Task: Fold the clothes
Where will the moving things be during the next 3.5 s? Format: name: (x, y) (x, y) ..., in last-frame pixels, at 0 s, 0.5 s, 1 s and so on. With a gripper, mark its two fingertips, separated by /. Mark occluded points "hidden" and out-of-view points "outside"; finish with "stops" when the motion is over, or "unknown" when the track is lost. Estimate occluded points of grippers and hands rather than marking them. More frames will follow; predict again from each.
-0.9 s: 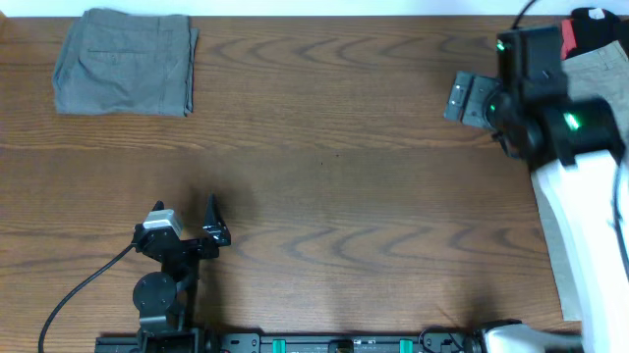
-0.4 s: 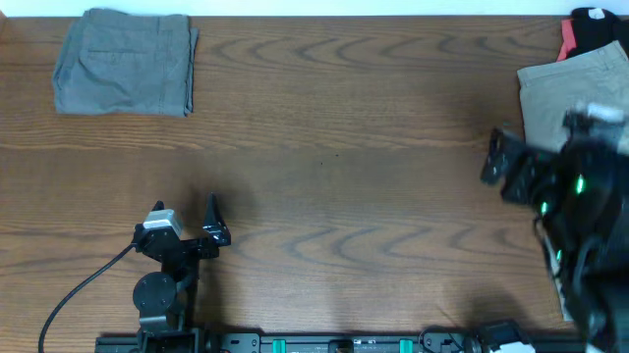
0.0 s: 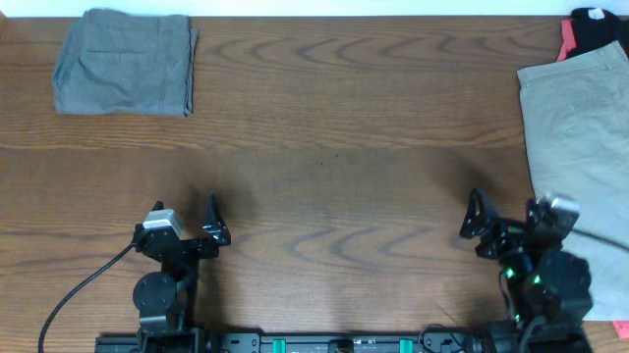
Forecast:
robot's right gripper: (475, 189)/(526, 199) (466, 194)/(513, 200) (453, 197)/(505, 194) (447, 200)/(501, 192) stops

